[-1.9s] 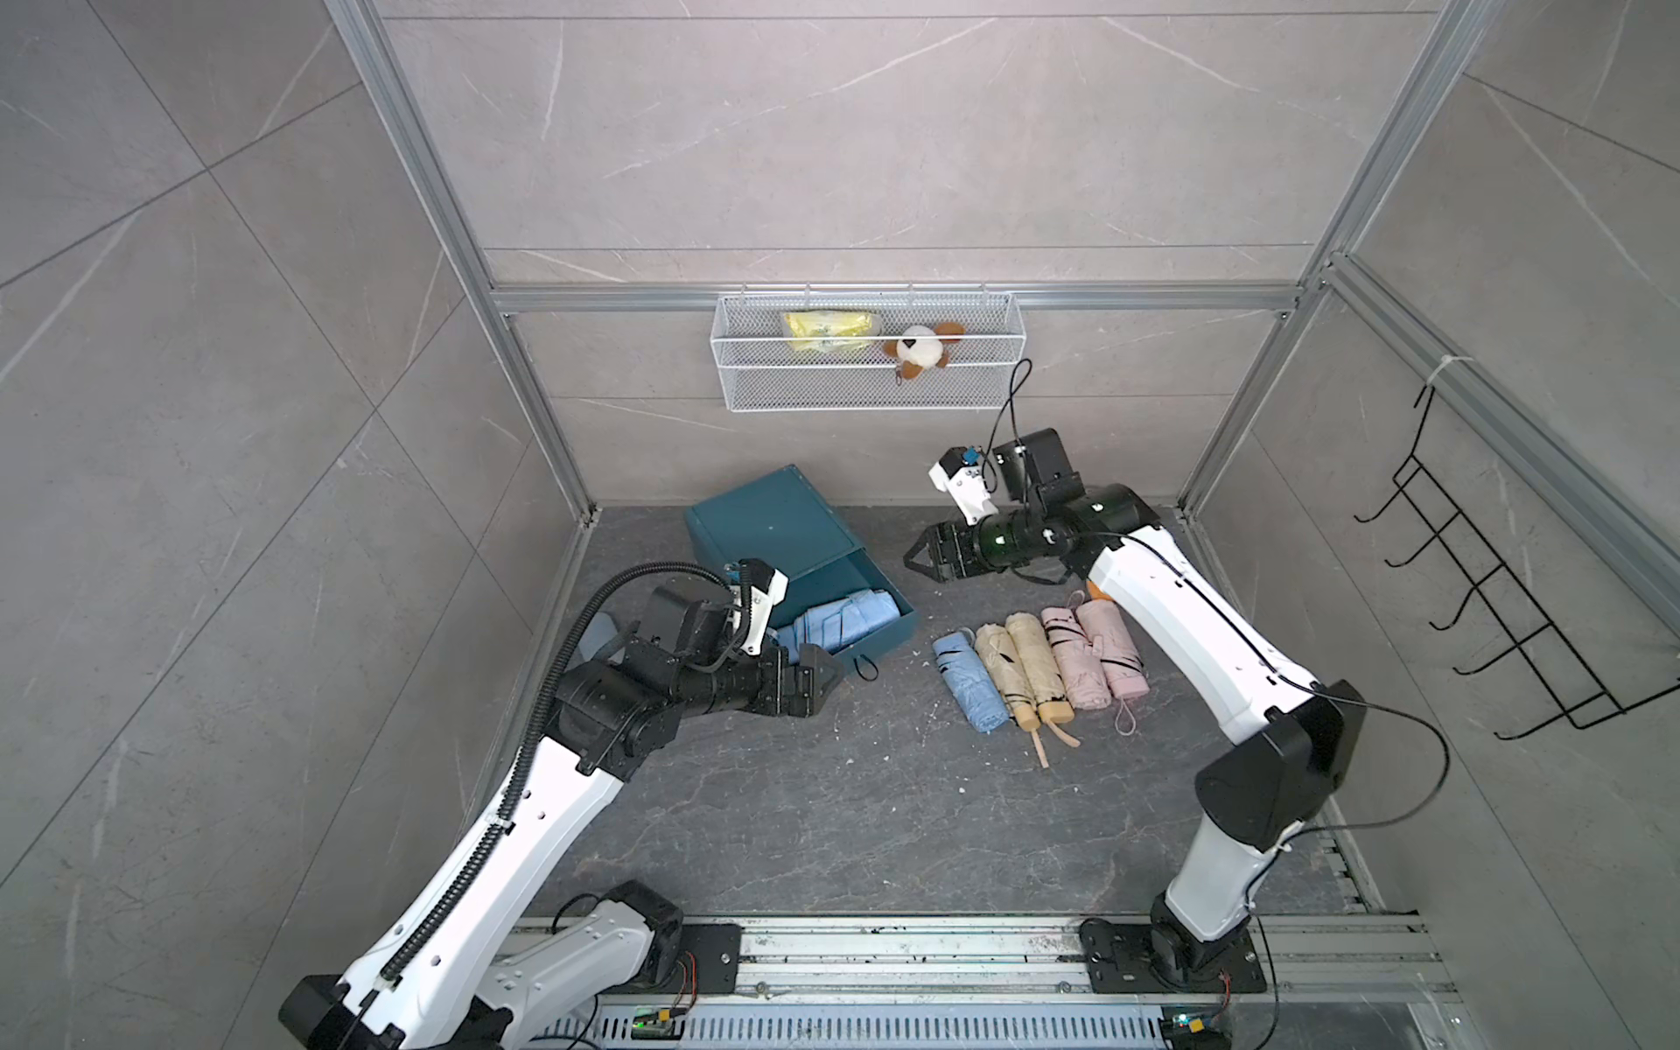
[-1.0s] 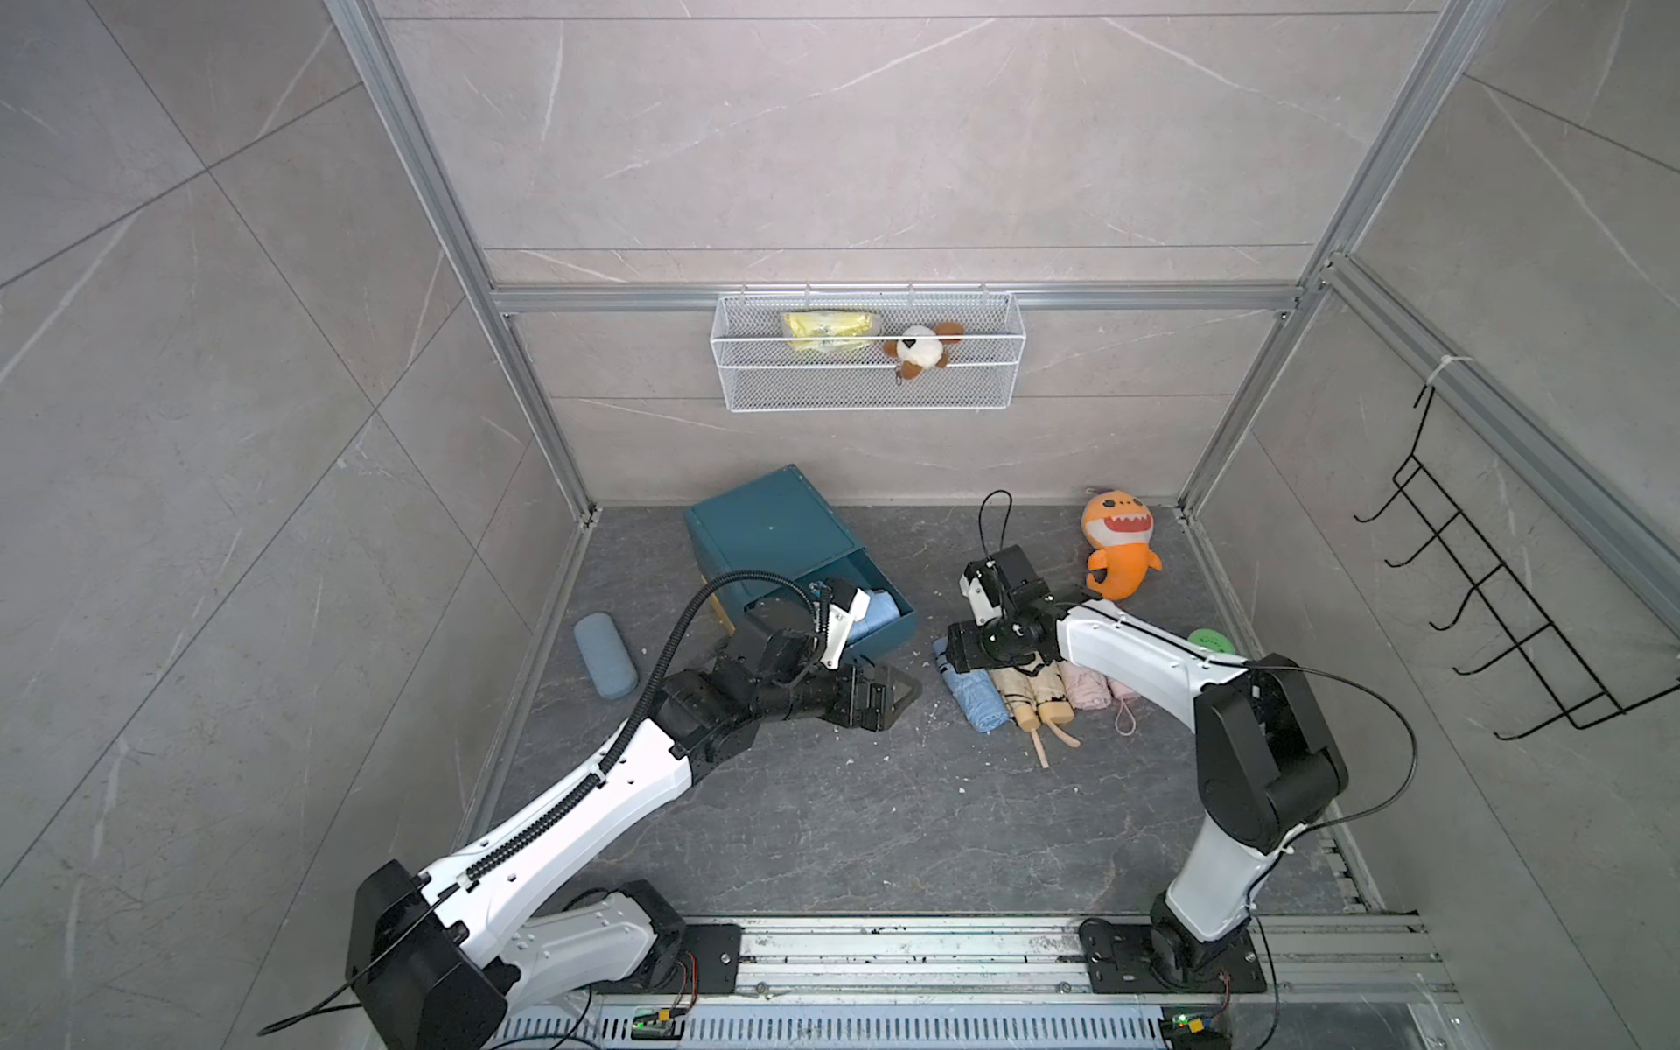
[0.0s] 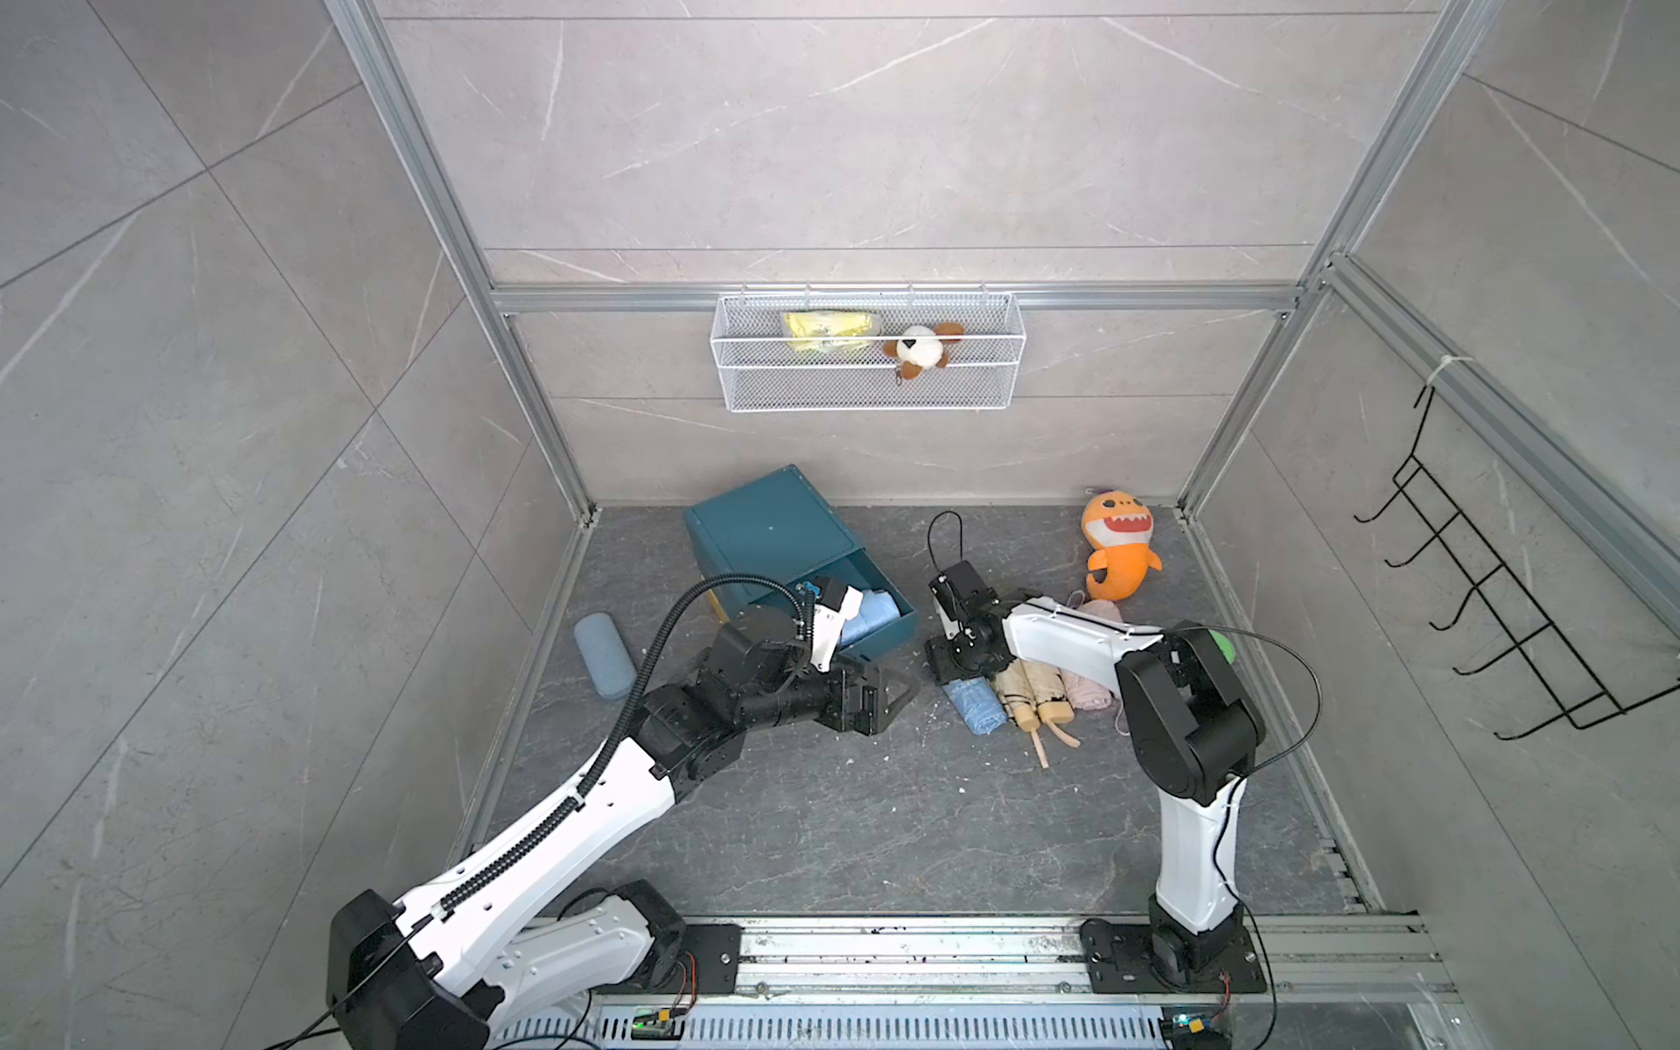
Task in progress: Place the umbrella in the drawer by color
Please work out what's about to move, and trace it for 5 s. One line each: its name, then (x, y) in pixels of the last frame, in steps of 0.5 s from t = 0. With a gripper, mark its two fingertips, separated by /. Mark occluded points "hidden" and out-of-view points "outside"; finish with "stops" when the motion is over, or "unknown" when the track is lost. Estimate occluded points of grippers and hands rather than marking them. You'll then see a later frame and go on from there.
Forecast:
light blue folded umbrella: (969, 682) (968, 685) (970, 681) (982, 621) (958, 559) (934, 544) (930, 548) (912, 570) (921, 575) stops
robot's left gripper: (864, 668)/(918, 685) (863, 669)/(916, 686) (856, 667)/(910, 683) (849, 637)/(910, 650) (890, 609)/(951, 621) (906, 597)/(966, 608) (929, 600)/(948, 603) (902, 618)/(919, 622) (909, 624)/(922, 627) stops
robot's right gripper: (935, 672)/(971, 663) (941, 673)/(967, 666) (945, 664)/(967, 660) (960, 590)/(984, 588) (934, 526)/(956, 529) (913, 522)/(933, 526) (911, 524)/(930, 528) (958, 523)/(990, 529) (946, 564)/(966, 566) (927, 554)/(940, 561) (915, 547)/(921, 555)

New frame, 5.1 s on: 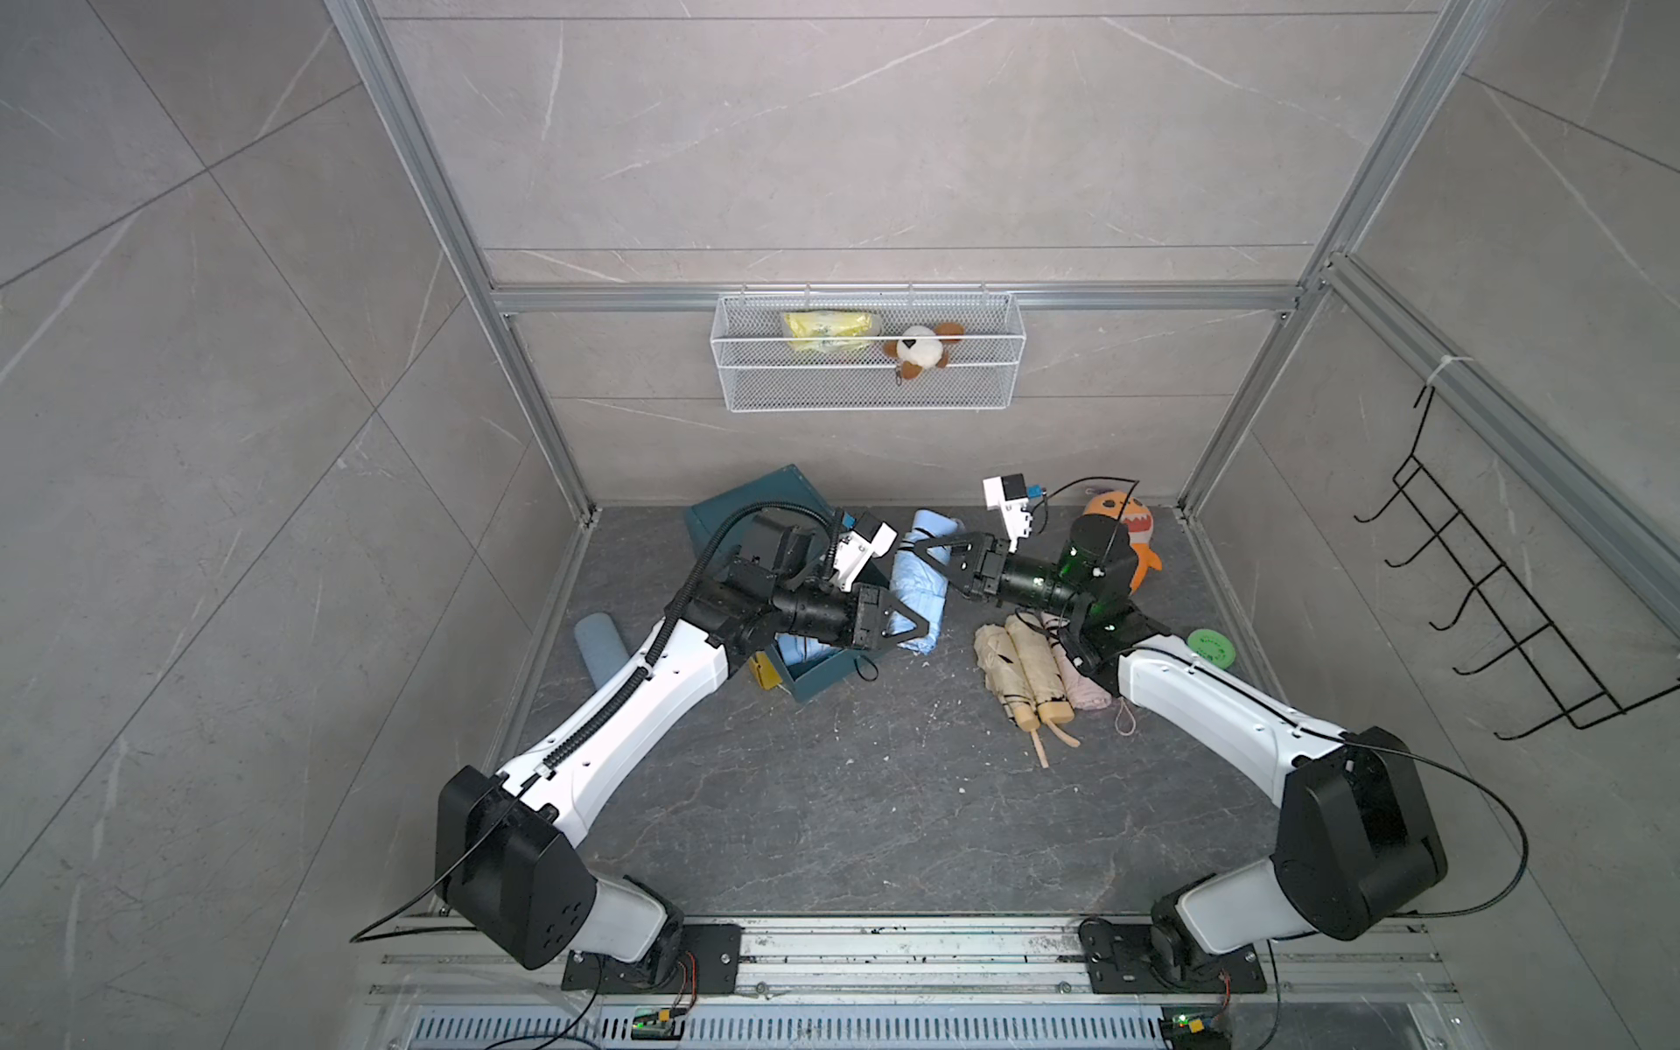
light blue folded umbrella: (921, 580) (924, 583) (877, 580) (830, 596) (825, 592) stops
robot's left gripper: (915, 629)/(927, 629) (908, 626)/(934, 627) (808, 595)/(868, 599) (738, 653)/(808, 650) (730, 674)/(799, 669) (730, 680)/(798, 675) (735, 679)/(802, 673) (733, 653)/(802, 646) (696, 595)/(761, 570) (713, 587)/(767, 556) (719, 582)/(771, 552)
robot's right gripper: (914, 547)/(919, 555) (916, 550)/(916, 554) (869, 546)/(872, 549) (830, 563)/(838, 566) (835, 558)/(845, 563) (821, 554)/(841, 562) (854, 527)/(892, 538) (858, 540)/(893, 540) (878, 640)/(917, 627) (865, 697)/(902, 677) (842, 692)/(877, 674)

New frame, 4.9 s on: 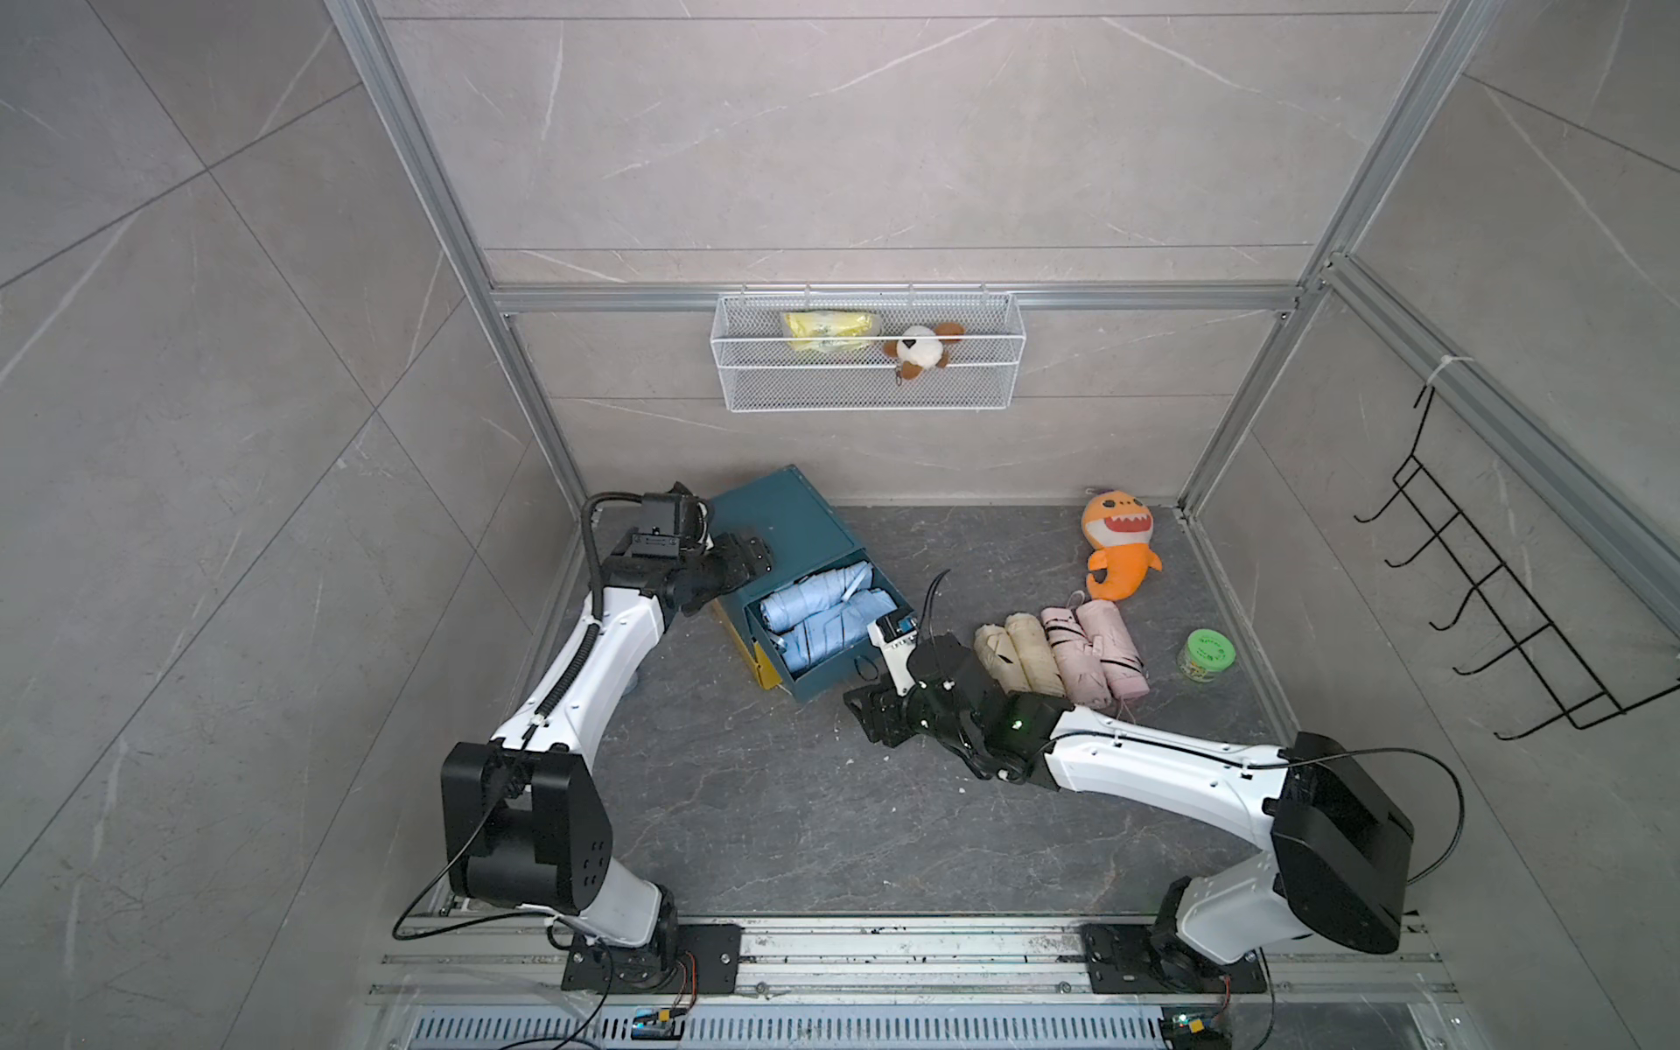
teal drawer: (835, 625) (827, 622) (816, 614) (803, 601) (798, 592) stops
robot's right gripper: (846, 698)/(881, 679) (843, 670)/(858, 664) (833, 651)/(842, 647) (818, 617)/(830, 614) (798, 592)/(816, 589) (813, 601)/(844, 598) (836, 614)/(861, 615) (821, 621)/(840, 625) (813, 618)/(827, 623) (815, 622)/(818, 623) (830, 638)/(832, 639)

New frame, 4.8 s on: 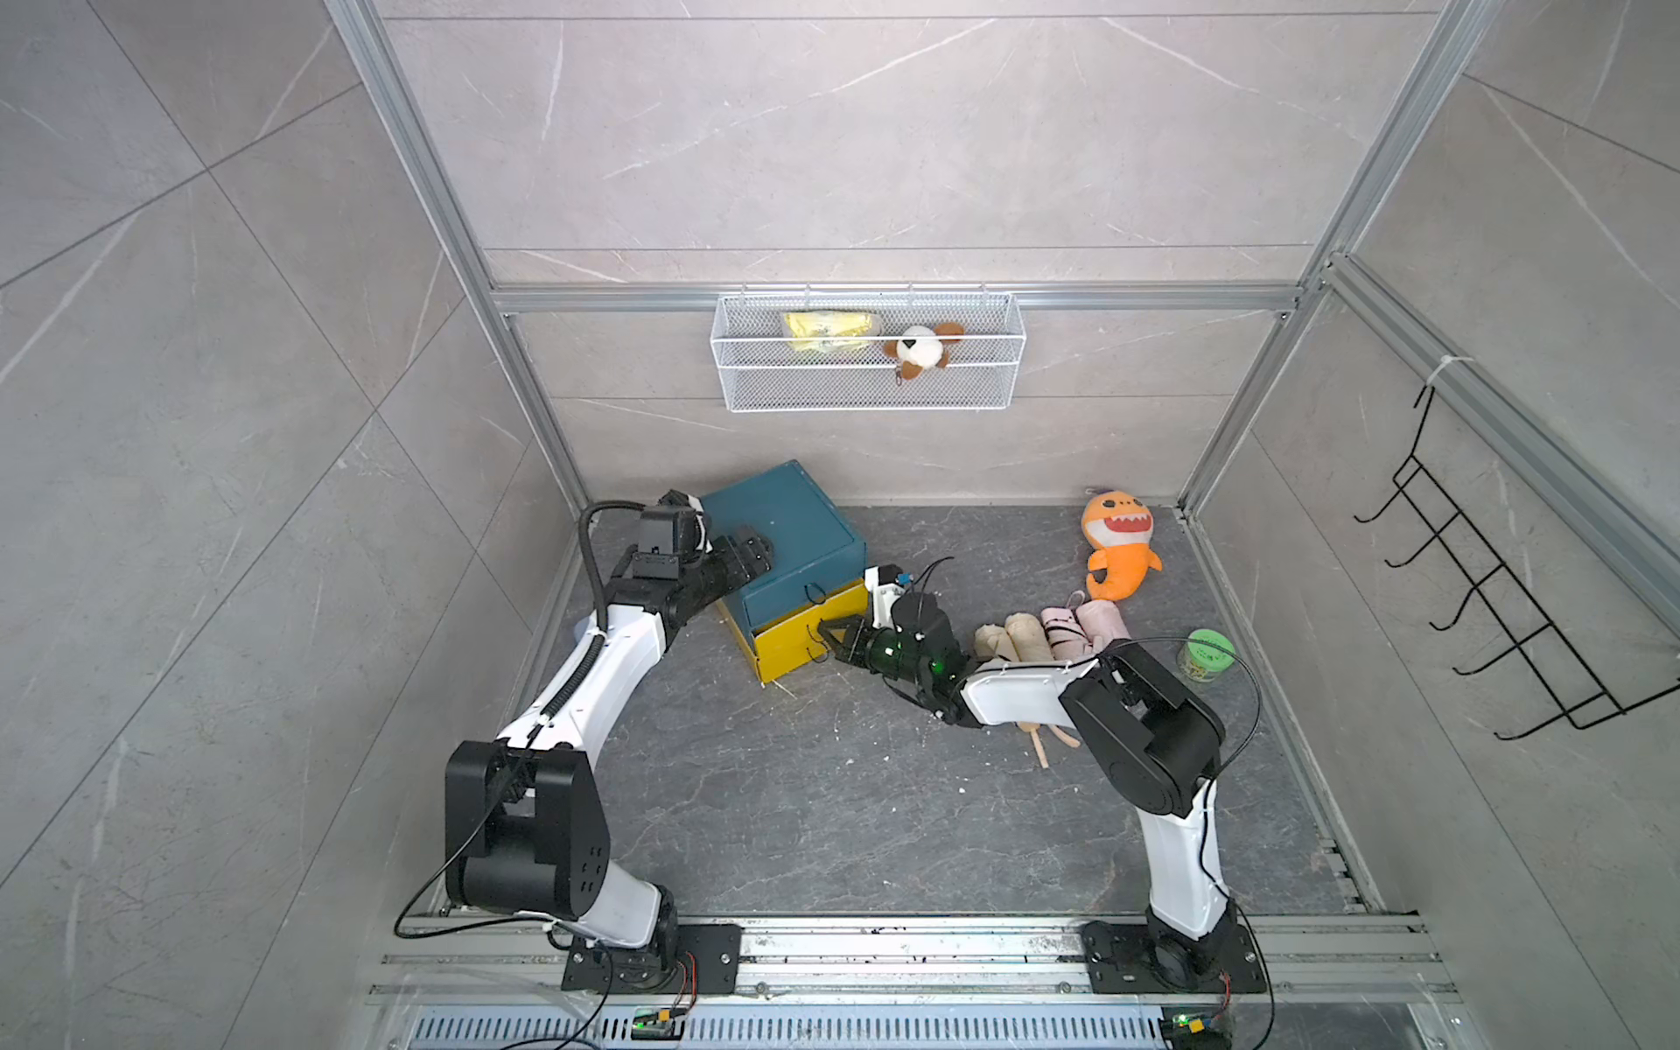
beige folded umbrella: (1008, 680) (1008, 680) (1008, 680) (1008, 680) (1008, 680) (1008, 680) (1008, 680) (1008, 680) (1003, 680) (997, 663) (954, 628)
robot's left gripper: (724, 577)/(773, 547) (724, 577)/(773, 547) (724, 577)/(774, 547) (724, 577)/(774, 547) (723, 580)/(773, 550) (701, 575)/(758, 544) (824, 621)/(891, 620) (872, 685)/(937, 698) (871, 679)/(936, 691) (833, 663)/(898, 669) (825, 660)/(887, 662)
robot's right gripper: (820, 627)/(821, 628) (850, 662)/(851, 662) (866, 685)/(868, 685) (869, 690)/(870, 690) (870, 687)/(897, 686) (912, 654)/(957, 650) (955, 622)/(1003, 621) (972, 649)/(1018, 647) (973, 665)/(1010, 662) (975, 651)/(996, 651) (949, 608)/(966, 609)

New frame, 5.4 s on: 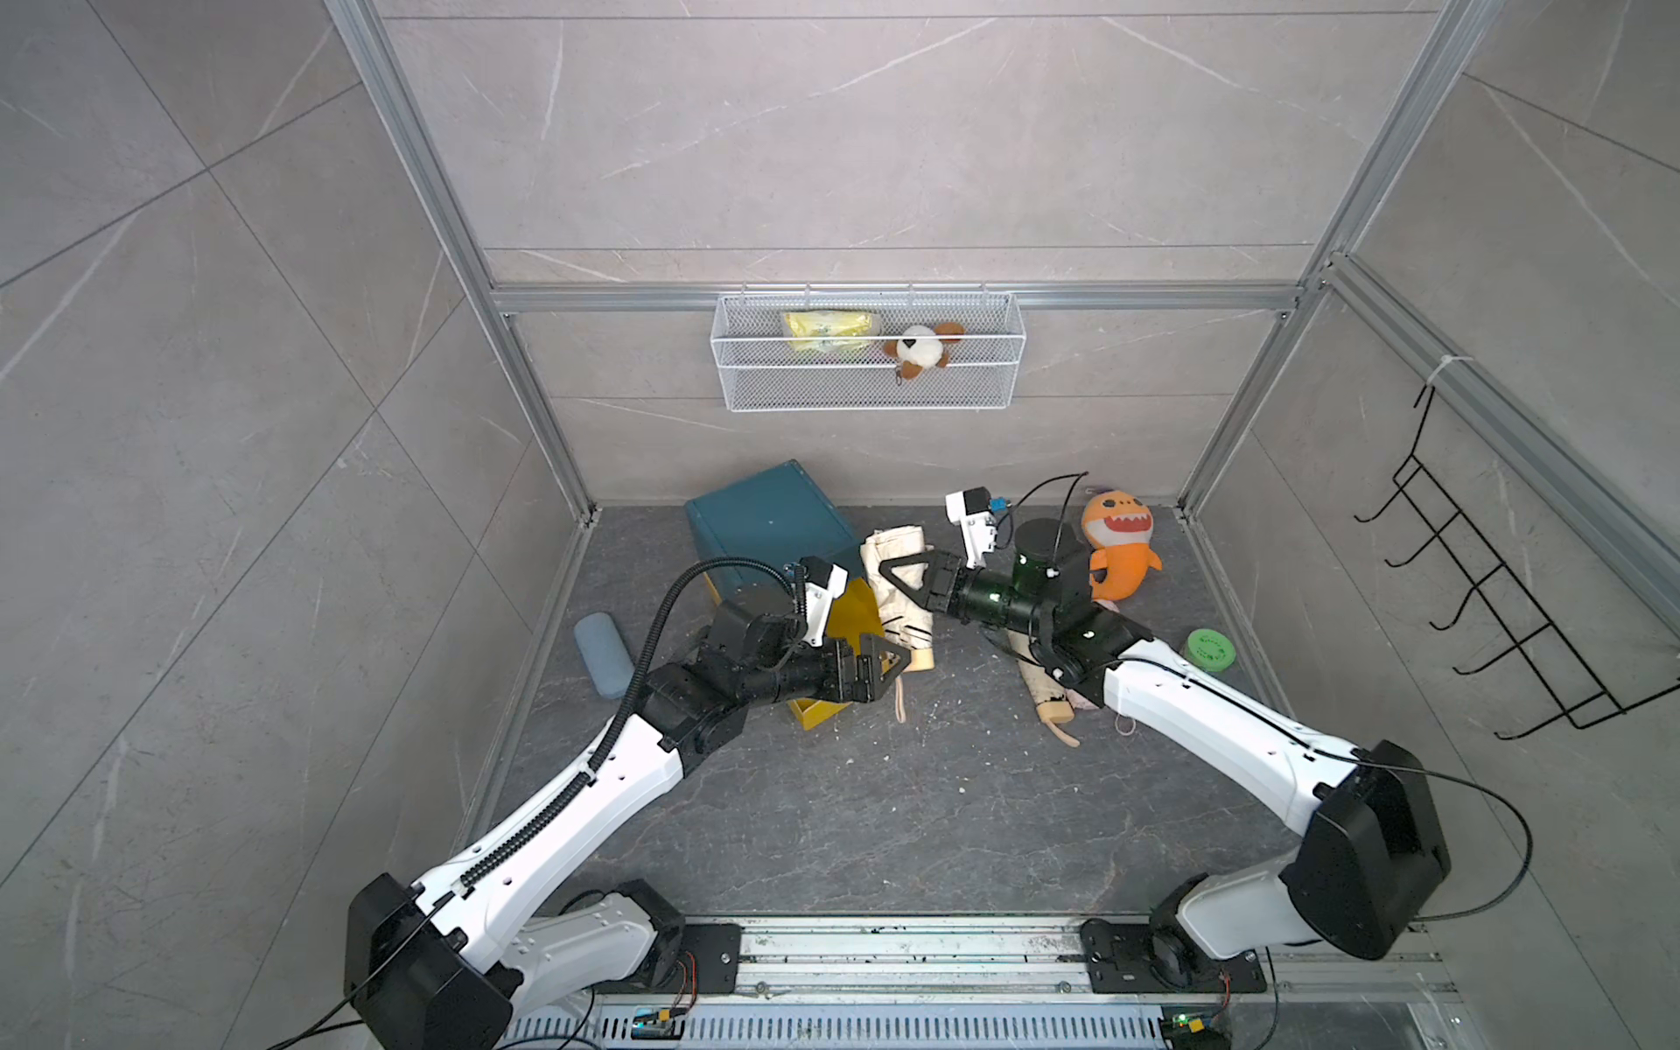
beige folded umbrella: (900, 598) (870, 605) (864, 601) (862, 604) (864, 617) (872, 626) (882, 627) (885, 633) (877, 638) (856, 633) (839, 629)
robot's left gripper: (853, 652)/(908, 656) (835, 630)/(884, 629) (850, 621)/(892, 619) (870, 617)/(883, 617) (871, 634)/(881, 634) (879, 641)/(887, 642) (889, 646)/(898, 646) (893, 649)/(902, 648) (856, 634)/(890, 633) (776, 642)/(831, 636) (737, 674)/(799, 665)
robot's right gripper: (881, 568)/(891, 572) (849, 570)/(855, 575) (848, 563)/(850, 569) (846, 566)/(848, 574) (867, 563)/(874, 575) (873, 572)/(887, 577) (872, 584)/(883, 588) (869, 592)/(875, 594) (868, 599)/(873, 602) (847, 596)/(856, 600) (850, 579)/(860, 586)

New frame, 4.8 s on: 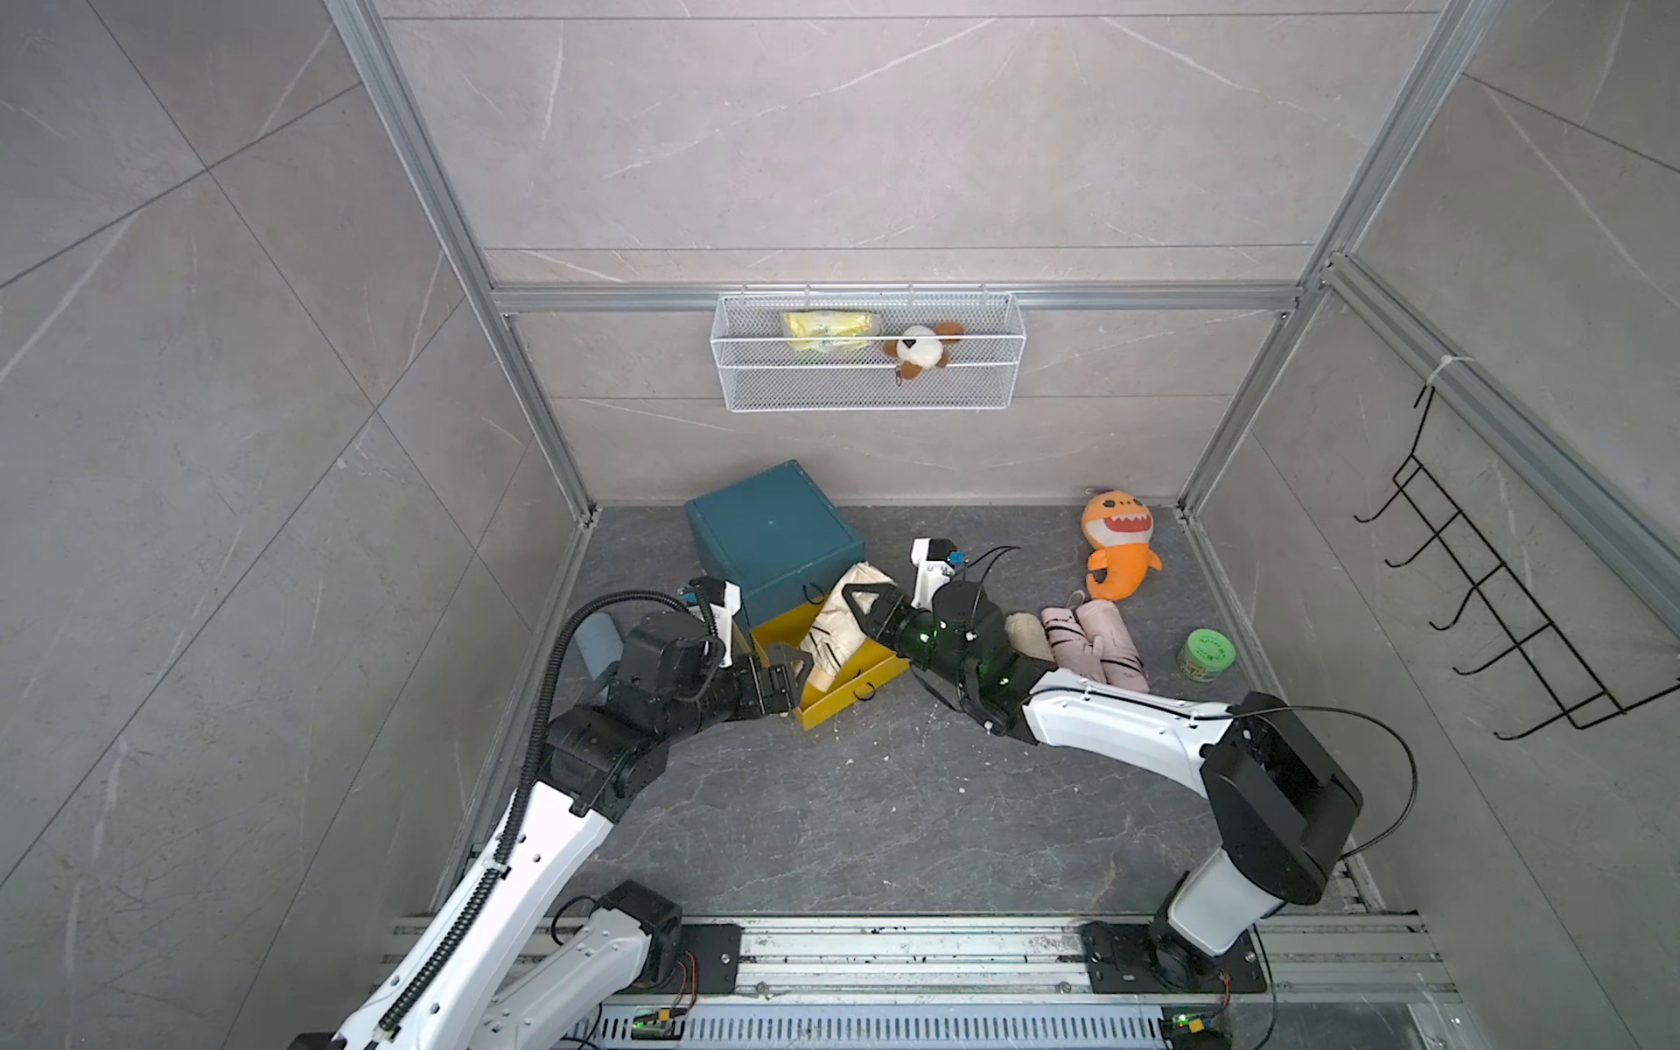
beige folded umbrella: (843, 627) (835, 630) (830, 643) (826, 650) (840, 664) stops
robot's left gripper: (751, 669)/(811, 660) (737, 681)/(798, 672) (737, 682)/(798, 673) (735, 682)/(798, 673) (733, 681)/(797, 671) (712, 636)/(777, 615) (680, 599)/(735, 563) (697, 586)/(746, 549) (698, 582)/(747, 546) (712, 590)/(764, 558) (759, 624)/(815, 601)
robot's right gripper: (845, 589)/(855, 595) (846, 593)/(856, 600) (833, 603)/(847, 611) (825, 603)/(853, 616) (854, 576)/(887, 590) (870, 584)/(915, 586) (883, 648)/(927, 635) (864, 723)/(903, 702) (970, 629)/(1017, 630) (1003, 630)/(1048, 635) (1001, 627)/(1045, 630)

